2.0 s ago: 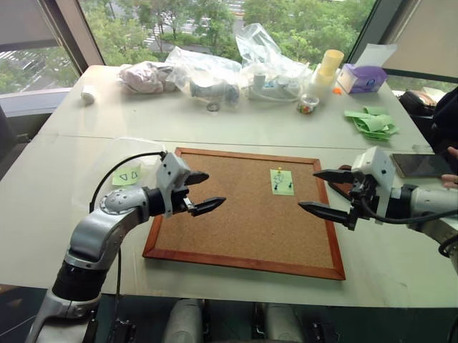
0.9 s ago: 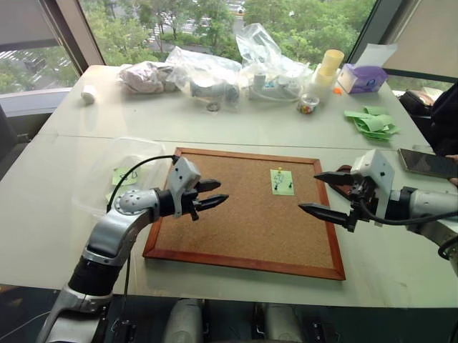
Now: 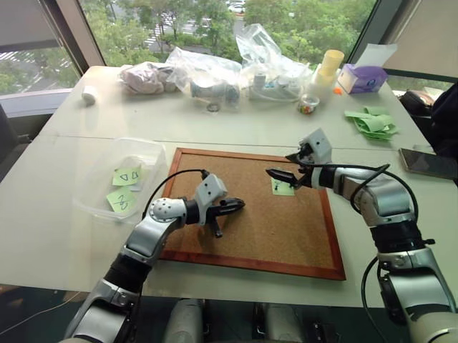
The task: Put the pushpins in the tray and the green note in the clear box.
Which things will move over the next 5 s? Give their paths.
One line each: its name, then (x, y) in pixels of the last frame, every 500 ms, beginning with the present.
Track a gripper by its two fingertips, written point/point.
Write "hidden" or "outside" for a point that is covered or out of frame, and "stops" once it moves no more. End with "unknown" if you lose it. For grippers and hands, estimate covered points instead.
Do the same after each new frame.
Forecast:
yellow pushpin: (280, 170) (276, 171) hidden hidden hidden hidden (339, 187) (339, 187) (339, 187) (339, 187) hidden
black smartphone: (430, 164) (427, 161) (424, 159) stops
right gripper: (285, 156)/(266, 170) (276, 169)/(273, 171) (296, 144)/(293, 146) (340, 166)/(338, 168) (348, 170)/(331, 179) (297, 169)/(276, 182) (288, 181)/(273, 190) (283, 184)/(281, 186) (339, 149)/(336, 151) (346, 177)/(343, 179) (345, 167)/(328, 172)

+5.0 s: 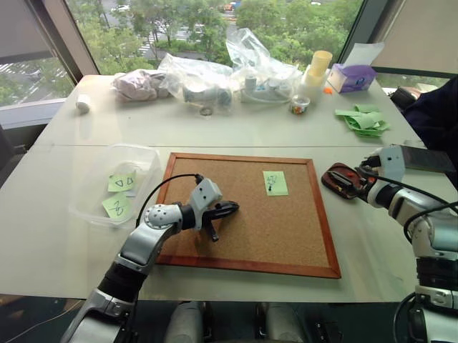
green paper note: (276, 183) (276, 183) (276, 183) (275, 180) (270, 172) (267, 173) (262, 176) (245, 183) (230, 179) (209, 165) (188, 151)
dark blue pushpin: (270, 188) hidden (270, 188) (269, 184) (265, 177) (261, 178) (259, 179) hidden hidden hidden hidden
black smartphone: (422, 159) (422, 159) (422, 159) (422, 158) (421, 157) (424, 159) (426, 160) (428, 161) (430, 163) (429, 162) (427, 161)
left gripper: (238, 204)/(240, 207) (238, 204)/(240, 207) (238, 204)/(240, 207) (235, 204)/(237, 206) (228, 198)/(231, 200) (250, 172)/(253, 174) (262, 159)/(264, 160) (245, 167)/(248, 169) (232, 166)/(235, 167) (210, 151)/(213, 152) (188, 136)/(191, 138)
right gripper: (345, 167)/(328, 172) (283, 174)/(263, 188) (272, 182)/(260, 190) (267, 182)/(265, 184) (263, 174)/(261, 177) (260, 175)/(258, 178) (263, 172)/(261, 176) (294, 155)/(292, 158) (325, 157)/(323, 160) (314, 157)/(308, 166) (302, 158)/(292, 171)

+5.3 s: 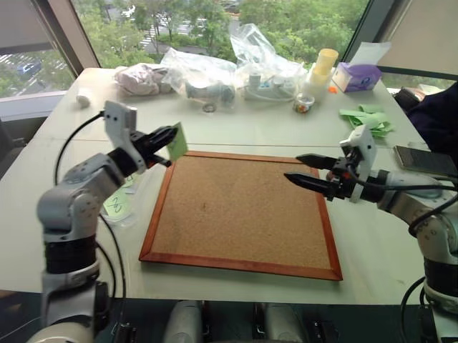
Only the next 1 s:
green paper note: (176, 142) (118, 183) (113, 197)
left gripper: (175, 126)/(178, 129) (114, 163)/(130, 167) (144, 155)/(163, 171)
right gripper: (296, 158)/(283, 174) (281, 162)/(272, 182) (296, 171)/(287, 190)

